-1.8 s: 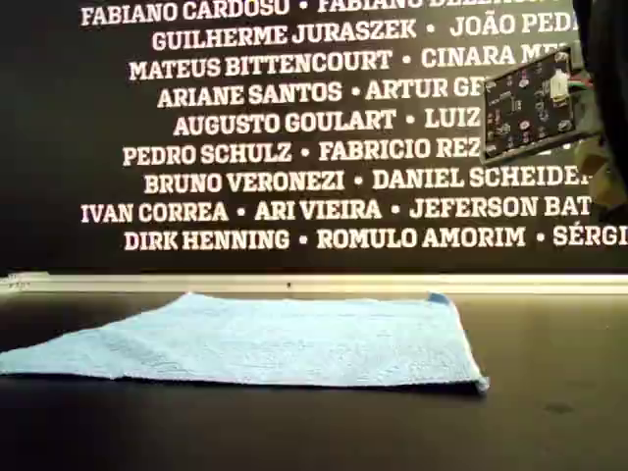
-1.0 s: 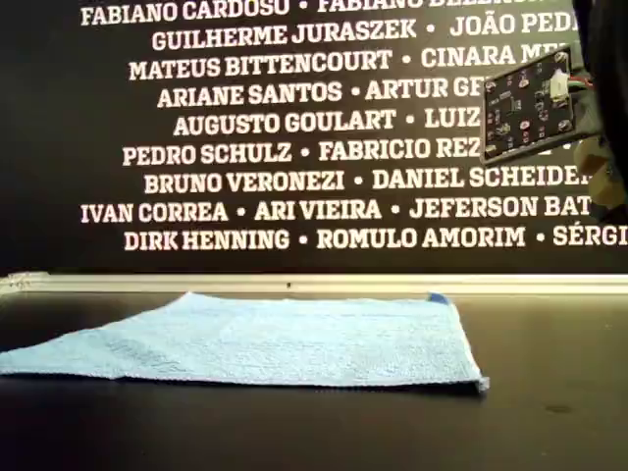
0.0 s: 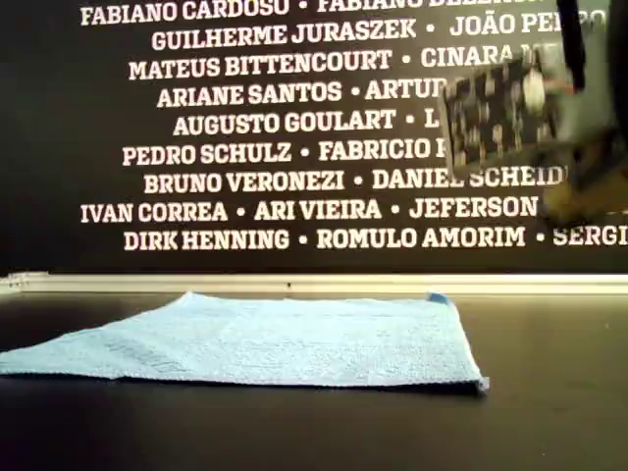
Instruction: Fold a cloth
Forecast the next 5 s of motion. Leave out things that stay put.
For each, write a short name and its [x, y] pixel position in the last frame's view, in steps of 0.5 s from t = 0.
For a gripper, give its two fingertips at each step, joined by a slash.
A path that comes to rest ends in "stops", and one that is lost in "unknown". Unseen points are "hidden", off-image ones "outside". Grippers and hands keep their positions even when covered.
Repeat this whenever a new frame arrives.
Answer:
light blue cloth: [281, 342] [281, 342] [281, 342] [281, 342] [281, 342] [281, 341] [279, 341] [276, 338] [272, 333] [269, 322] [268, 311]
left gripper: outside outside outside outside outside [22, 369]/[45, 325] [17, 369]/[23, 352] [6, 350]/[10, 335] [4, 305]/[9, 292] [84, 288]/[91, 275] [128, 275]/[134, 265]
right gripper: [554, 227]/[548, 216] [529, 285]/[517, 263] [504, 343]/[485, 310] [480, 389]/[456, 347] [463, 386]/[440, 345] [446, 383]/[425, 342] [445, 384]/[434, 367] [451, 375]/[442, 364] [452, 322]/[443, 315] [426, 279]/[418, 273] [423, 269]/[415, 264]

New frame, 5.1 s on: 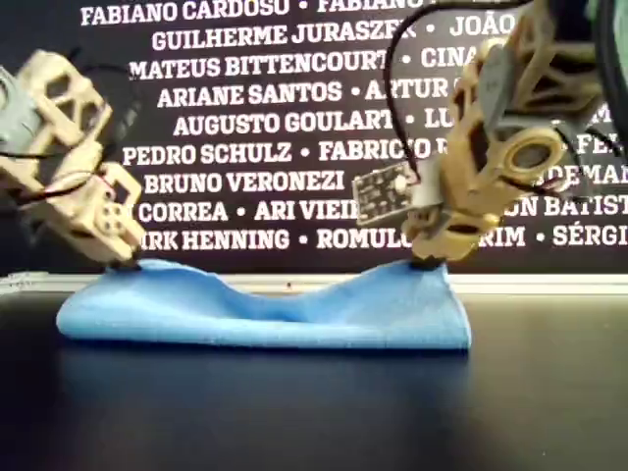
light blue cloth: [268, 309] [272, 303] [277, 298] [281, 293] [283, 297] [283, 314] stops
left gripper: [134, 272]/[139, 263] [150, 264]/[155, 256] [160, 257]/[165, 250] [159, 251]/[166, 243] [156, 255]/[167, 239] [149, 271]/[167, 239] outside outside outside outside outside
right gripper: [423, 268]/[415, 263] [419, 256]/[411, 251] [420, 247]/[412, 243] [427, 246]/[419, 241] [432, 240]/[424, 232] [434, 229]/[423, 214] [468, 199]/[456, 182] [511, 164]/[497, 147] [553, 129]/[538, 112] [540, 213]/[523, 181] [514, 327]/[495, 276]

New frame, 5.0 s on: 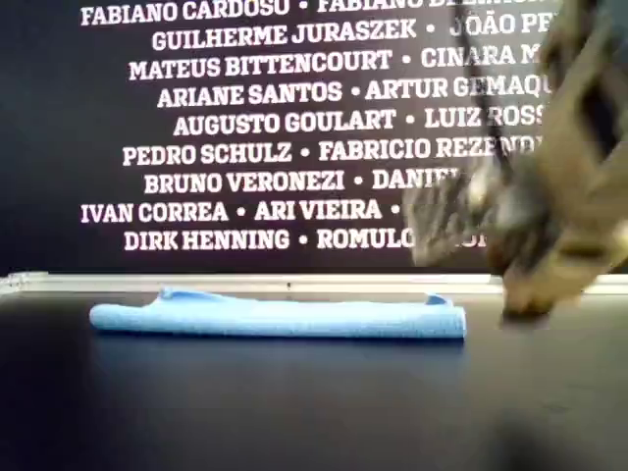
light blue cloth: [283, 317] [283, 317] [283, 317] [283, 317] [283, 317] [283, 317] [283, 317] [283, 317] [283, 317] [279, 316] [266, 316]
left gripper: outside outside [72, 343]/[98, 285] [89, 339]/[112, 282] [89, 339]/[112, 282] [91, 338]/[113, 284] [96, 335]/[111, 295] [100, 333]/[110, 306] [104, 331]/[109, 317] [95, 329]/[99, 320] [49, 321]/[54, 311]
right gripper: [514, 327]/[495, 276] [478, 335]/[459, 289] [453, 336]/[434, 297] [449, 329]/[431, 295] [457, 332]/[440, 296] [454, 341]/[435, 304] [452, 340]/[437, 313] [450, 339]/[440, 322] [448, 339]/[442, 330] [449, 334]/[442, 327] [459, 315]/[451, 309]

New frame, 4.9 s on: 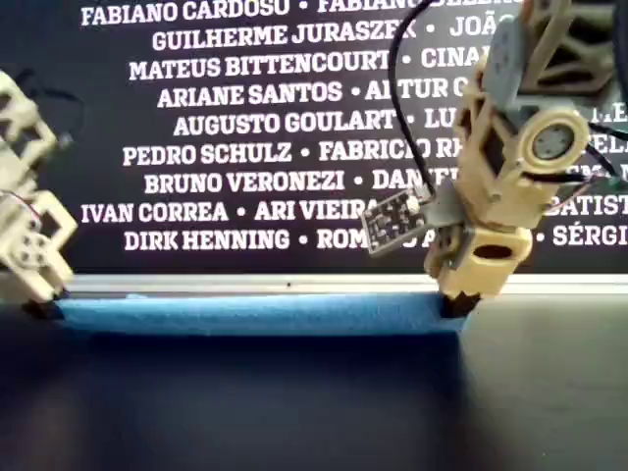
light blue cloth: [265, 314] [268, 325] [264, 339] [260, 353] stops
left gripper: [56, 318]/[62, 308] [20, 332]/[25, 321] [10, 350]/[13, 332] [0, 369]/[1, 343] outside outside outside outside outside outside outside
right gripper: [452, 317]/[444, 311] [485, 305]/[476, 299] [490, 317]/[476, 302] [495, 330]/[476, 304] [518, 344]/[494, 311] [537, 291]/[516, 250] [575, 241]/[554, 211] [556, 241]/[532, 203] [561, 362]/[531, 320] [524, 370]/[495, 324] [496, 379]/[467, 331]

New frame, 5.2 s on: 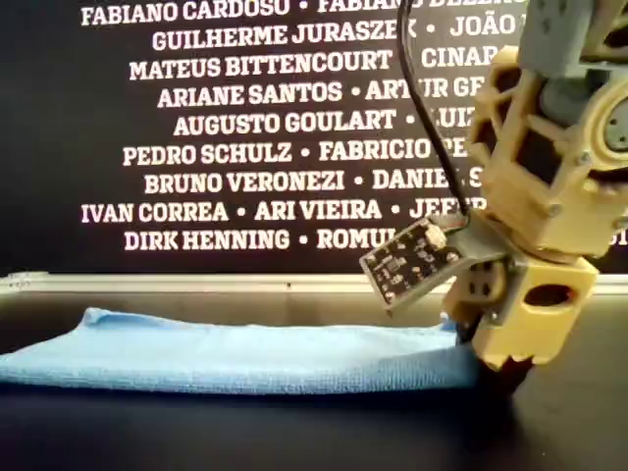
light blue cloth: [260, 358] [260, 358] [255, 342] [201, 338] [159, 329] [138, 336] [135, 340] stops
right gripper: [490, 392]/[461, 343] [492, 394]/[479, 378] [407, 288]/[398, 281] [232, 272]/[222, 264] [104, 253]/[93, 245] [38, 294]/[29, 286] [28, 306]/[11, 288] [75, 278]/[51, 249] [233, 166]/[212, 137] [404, 31]/[388, 0] outside

